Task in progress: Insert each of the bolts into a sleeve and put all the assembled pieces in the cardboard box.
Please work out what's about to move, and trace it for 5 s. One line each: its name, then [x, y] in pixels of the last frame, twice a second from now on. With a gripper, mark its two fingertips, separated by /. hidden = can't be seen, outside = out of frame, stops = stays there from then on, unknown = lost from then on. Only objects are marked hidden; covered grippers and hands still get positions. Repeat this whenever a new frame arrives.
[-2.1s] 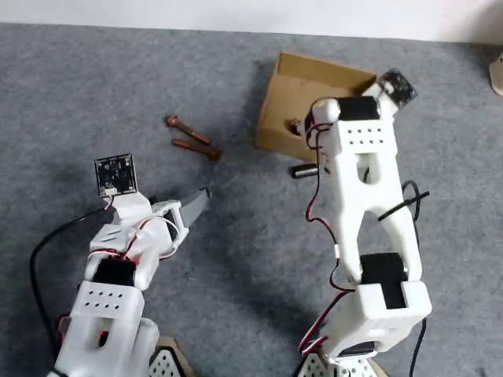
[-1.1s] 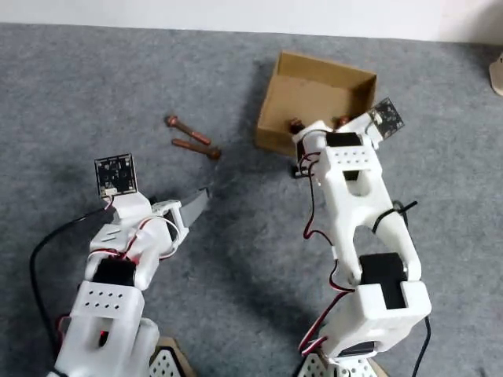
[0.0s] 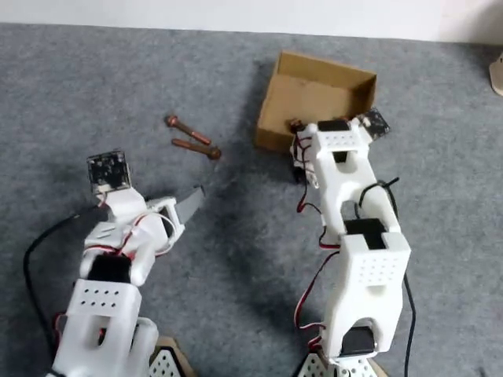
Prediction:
copper bolt: [187, 130] [187, 130] [187, 130] [187, 130] [187, 130] [187, 130] [184, 133] [180, 138] [177, 143] [165, 145] [152, 148]
rusty brown bolt: [197, 148] [197, 148] [197, 148] [197, 148] [197, 148] [197, 148] [183, 161] [164, 177] [146, 193] [143, 197] [144, 199]
black sleeve: [307, 173] [301, 188] [299, 191] [299, 191] [299, 191] [299, 191] [299, 191] [299, 191] [299, 191] [300, 193] [301, 195]
left gripper: [145, 199]/[201, 188] [137, 190]/[197, 187] [135, 160]/[192, 149] [136, 154]/[184, 127] [158, 142]/[194, 116] [161, 141]/[189, 117] [160, 142]/[182, 122] [160, 143]/[177, 126] [160, 144]/[171, 131] [152, 143]/[163, 134] [142, 142]/[154, 136]
right gripper: [300, 166]/[313, 185] [295, 180]/[305, 198] [294, 183]/[303, 200] [294, 183]/[303, 200] [294, 183]/[303, 200] [294, 183]/[303, 200] [294, 183]/[303, 200] [294, 183]/[303, 200] [294, 183]/[303, 200] [295, 185]/[305, 201] [295, 188]/[307, 202]

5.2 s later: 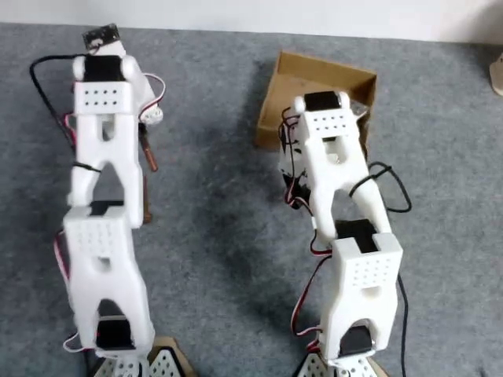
copper bolt: [146, 148] [136, 164] [146, 192] [162, 225] [182, 219] [204, 196] [226, 153] [249, 141] [266, 144] [259, 143] [251, 141]
black sleeve: [301, 196] [308, 175] hidden hidden hidden [312, 214] [305, 196] [299, 173] [279, 186] [270, 191] [260, 196]
left gripper: [138, 141]/[151, 137] [129, 152]/[142, 150] [139, 179]/[153, 179] [155, 212]/[170, 214] [176, 208]/[190, 212] [198, 189]/[212, 194] [220, 150]/[236, 153] [242, 140]/[261, 142] [259, 143]/[279, 145] [252, 142]/[271, 143] [244, 141]/[263, 141]
right gripper: [296, 189]/[307, 203] [302, 169]/[316, 178] [315, 175]/[331, 181] [334, 195]/[351, 198] [321, 209]/[339, 209] [303, 214]/[321, 214] [297, 195]/[314, 193] [291, 171]/[309, 168] [270, 187]/[286, 179] [262, 191]/[277, 182] [253, 195]/[267, 185]

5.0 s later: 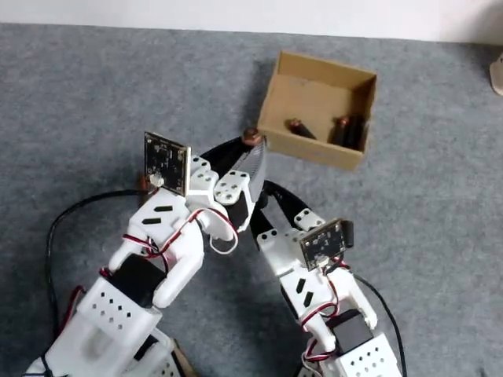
copper bolt: [251, 141] [255, 159] [264, 175] [289, 182] [303, 195] [310, 191] [322, 147] [329, 108] [328, 115] [327, 123] [327, 126]
black sleeve: [260, 196] [261, 191] [266, 188] [288, 190] [302, 203] [309, 200] [321, 153] [328, 113] [327, 120] [327, 127] [327, 130]
left gripper: [244, 141]/[263, 141] [248, 158]/[268, 159] [240, 175]/[266, 180] [183, 195]/[236, 206] [141, 217]/[195, 216] [143, 215]/[197, 211] stops
right gripper: [253, 195]/[267, 185] [254, 193]/[269, 184] [258, 190]/[276, 183] [279, 188]/[298, 184] [293, 199]/[312, 198] [300, 196]/[319, 196] [312, 152]/[331, 152] [319, 112]/[337, 113] [319, 119]/[337, 121] [320, 125]/[337, 128] [333, 124]/[356, 135]

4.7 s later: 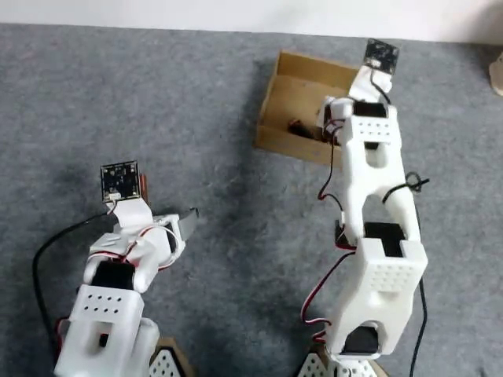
left gripper: [145, 215]/[197, 210] [145, 215]/[197, 210] [145, 215]/[197, 210] [145, 215]/[197, 210] [145, 215]/[197, 210] [145, 215]/[197, 210] [145, 215]/[197, 210] [145, 215]/[197, 210] [145, 215]/[197, 210] [137, 217]/[186, 211] [119, 220]/[159, 212]
right gripper: [320, 128]/[337, 131] [341, 122]/[368, 137] [340, 154]/[368, 167] [339, 186]/[369, 196] [336, 214]/[368, 221] [333, 229]/[364, 233] [333, 232]/[359, 235] [335, 235]/[354, 237] [339, 235]/[356, 237] [336, 230]/[353, 232] [325, 217]/[342, 220]

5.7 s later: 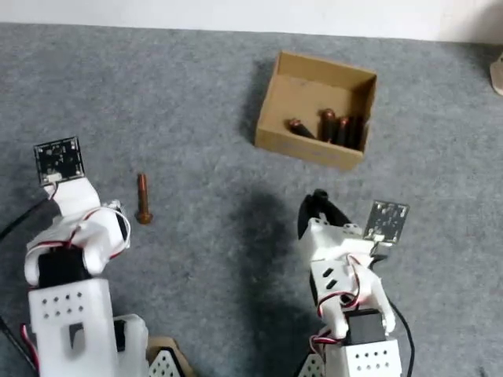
rusty brown bolt: [144, 200] [144, 200] [144, 200] [141, 200] [134, 196] [136, 200] [144, 209] [149, 214] stops
left gripper: [93, 225]/[120, 214] [119, 207]/[148, 203] [131, 204]/[173, 201] [127, 207]/[148, 203] [126, 202]/[142, 199] [129, 207]/[139, 200] [135, 217]/[137, 204] [132, 214]/[150, 184] [132, 207]/[170, 218] [138, 203]/[160, 266] [150, 203]/[163, 250]

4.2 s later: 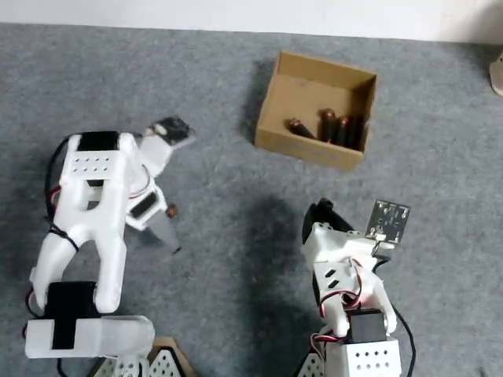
rusty brown bolt: [149, 214] [149, 214] [149, 214] hidden [161, 200] hidden hidden [216, 154] [243, 155] [250, 157] [251, 159]
black sleeve: [323, 210] [323, 210] [323, 210] [323, 210] [323, 210] [305, 203] [283, 195] [261, 206] [257, 209] stops
left gripper: [135, 206]/[177, 250] [142, 203]/[156, 266] [152, 203]/[163, 240] [152, 205]/[156, 219] [154, 198]/[163, 209] [158, 187]/[170, 195] [162, 175]/[176, 181] [201, 157]/[216, 161] [237, 156]/[254, 157] [244, 158]/[261, 159] [244, 160]/[262, 161]
right gripper: [314, 207]/[331, 212] [314, 207]/[331, 212] [314, 207]/[331, 212] [314, 207]/[331, 212] [314, 207]/[331, 212] [295, 202]/[313, 203] [273, 195]/[291, 192] [252, 208]/[269, 201] [248, 211]/[265, 204] stops

